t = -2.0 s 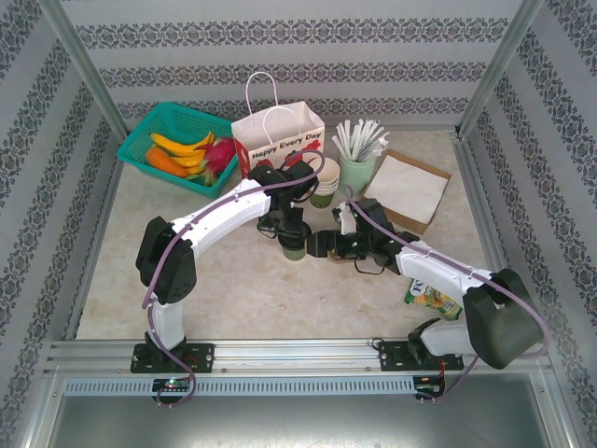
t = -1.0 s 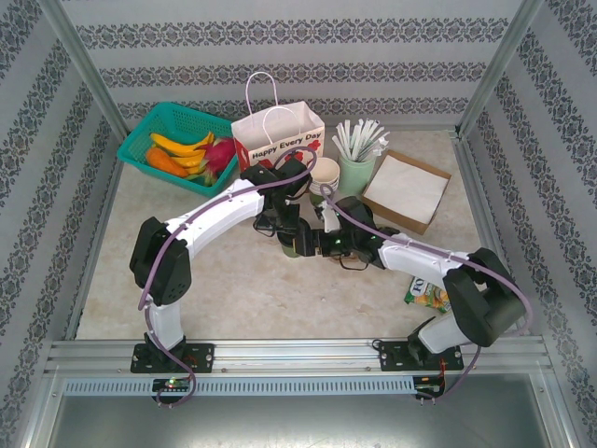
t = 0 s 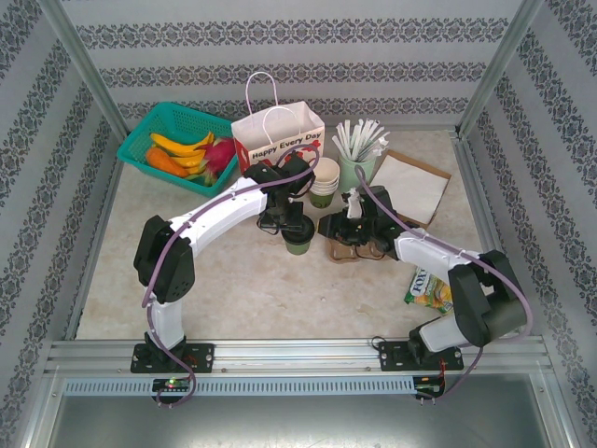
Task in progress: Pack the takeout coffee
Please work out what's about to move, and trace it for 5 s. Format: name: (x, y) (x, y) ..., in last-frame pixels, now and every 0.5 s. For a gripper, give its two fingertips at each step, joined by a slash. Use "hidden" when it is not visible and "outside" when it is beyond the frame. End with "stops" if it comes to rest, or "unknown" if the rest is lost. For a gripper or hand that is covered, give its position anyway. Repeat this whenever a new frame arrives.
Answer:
robot's left gripper: (287, 227)/(287, 227) (287, 227)/(287, 227) (287, 228)/(287, 228) (288, 227)/(288, 227) (289, 226)/(289, 226) (289, 226)/(291, 226) (282, 216)/(294, 216) (228, 236)/(261, 226) (240, 239)/(269, 225) stops
robot's right gripper: (316, 229)/(323, 232) (312, 228)/(317, 230) (312, 228)/(314, 229) (313, 226)/(320, 229) (306, 227)/(319, 232) (304, 229)/(317, 235) (303, 228)/(317, 233) (296, 226)/(321, 230) (288, 226)/(317, 224) (287, 230)/(315, 226) (286, 229)/(311, 227)

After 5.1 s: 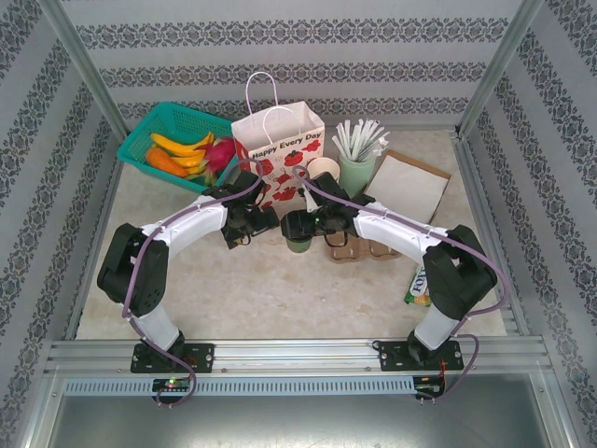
green coffee cup with black lid: (299, 231) (314, 223) (354, 223) (400, 225) (409, 217) (392, 203) (385, 191) stops
cardboard tray of white napkins: (406, 190) (406, 190) (406, 190) (406, 190) (408, 186) (411, 178) (415, 173) stops
robot's left gripper: (243, 241)/(272, 227) (243, 240)/(272, 227) (282, 232)/(312, 228) (295, 230)/(325, 230) (294, 230)/(325, 231) (294, 231)/(325, 231) (294, 231)/(324, 231) (294, 231)/(324, 231) (294, 230)/(324, 230) (292, 229)/(323, 229) (284, 225)/(315, 226)
robot's right gripper: (287, 229)/(310, 227) (301, 222)/(324, 222) (372, 203)/(395, 211) (415, 213)/(441, 224) (399, 206)/(422, 217) (381, 193)/(401, 204) (379, 178)/(398, 189) (378, 174)/(398, 186) (378, 173)/(400, 188) (378, 174)/(403, 189) (384, 167)/(410, 183)

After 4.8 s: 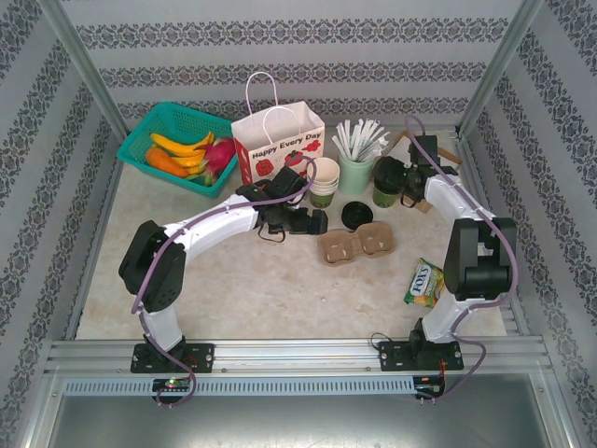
red and white paper bag: (279, 155) (279, 155) (279, 155) (278, 156) (271, 161) (263, 180) (267, 196) (278, 203) (281, 204) (281, 206) (280, 215)
robot's left gripper: (291, 229)/(322, 229) (266, 201)/(299, 202) (212, 158)/(243, 141) (230, 150)/(248, 144) (235, 151)/(237, 150) (220, 172)/(220, 172) (217, 205)/(221, 204) (234, 202)/(269, 199) (231, 169)/(262, 184) (251, 167)/(259, 173) (254, 186)/(255, 186)
robot's right gripper: (380, 172)/(405, 188) (399, 164)/(427, 181) (411, 182)/(439, 203) (406, 175)/(433, 194) (389, 178)/(414, 195) (377, 184)/(401, 200) (369, 193)/(395, 207) (357, 195)/(386, 205) (355, 198)/(383, 207) (348, 204)/(377, 210) (348, 238)/(372, 239)

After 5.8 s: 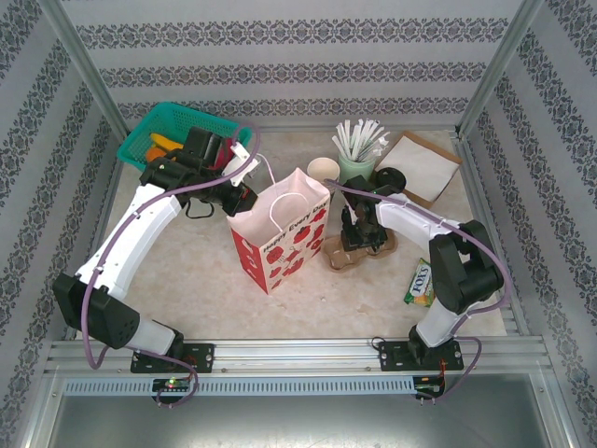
red and white paper bag: (279, 229) (279, 229) (280, 230) (282, 232) (284, 233) (285, 236) (285, 240) (285, 240) (285, 239) (285, 237) (287, 234)
brown cardboard cup carrier: (359, 246) (361, 245) (371, 245) (348, 208) (324, 171) (305, 167) (289, 183) (285, 190) (284, 195) (285, 202) (287, 209)
robot's right gripper: (351, 247)/(367, 245) (358, 249)/(365, 247) (368, 246)/(374, 245) (388, 202)/(394, 202) (349, 163)/(354, 164) (295, 161)/(298, 162) (292, 186)/(295, 187) (289, 197)/(293, 197) (290, 195)/(293, 195) (291, 203)/(294, 204) (296, 213)/(300, 213)

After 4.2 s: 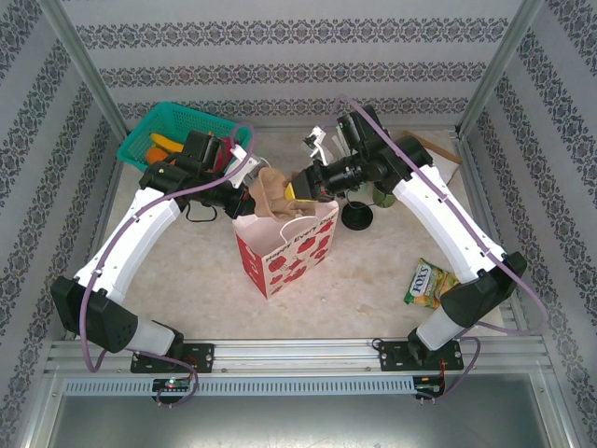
red and white paper bag: (285, 239) (286, 236) (287, 233) (288, 230) (289, 232) (290, 234) (291, 236) (291, 237) (292, 236) (295, 234) (298, 235)
brown cardboard cup carrier: (284, 197) (285, 205) (287, 212) (289, 220) (289, 223) (289, 226) (290, 230) (290, 231) (291, 232) (292, 232) hidden
robot's left gripper: (262, 204)/(262, 205) (262, 202)/(262, 203) (263, 200)/(263, 200) (267, 198)/(267, 198) (268, 196)/(269, 197) (267, 194)/(268, 195) (256, 185)/(270, 194) (268, 209)/(282, 240) (305, 215)/(310, 234) (308, 222)/(308, 222) (304, 217)/(306, 228)
robot's right gripper: (288, 197)/(291, 198) (297, 205)/(301, 206) (302, 218)/(307, 218) (297, 221)/(301, 220) (296, 225)/(300, 223) (298, 230)/(303, 229) (297, 235)/(302, 234) (296, 234)/(301, 232) (296, 234)/(300, 233) (297, 235)/(302, 234) (301, 243)/(305, 242)

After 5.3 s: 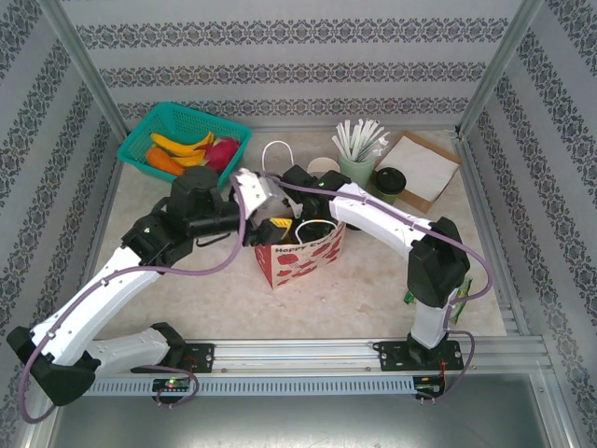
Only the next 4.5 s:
red and white paper bag: (297, 233) (293, 231) (292, 231) stops
robot's left gripper: (279, 196)/(291, 222) (235, 168)/(253, 174) (248, 166)/(263, 170) (251, 160)/(262, 164) (259, 158)/(259, 158) (256, 157)/(256, 157) (256, 157)/(257, 157) stops

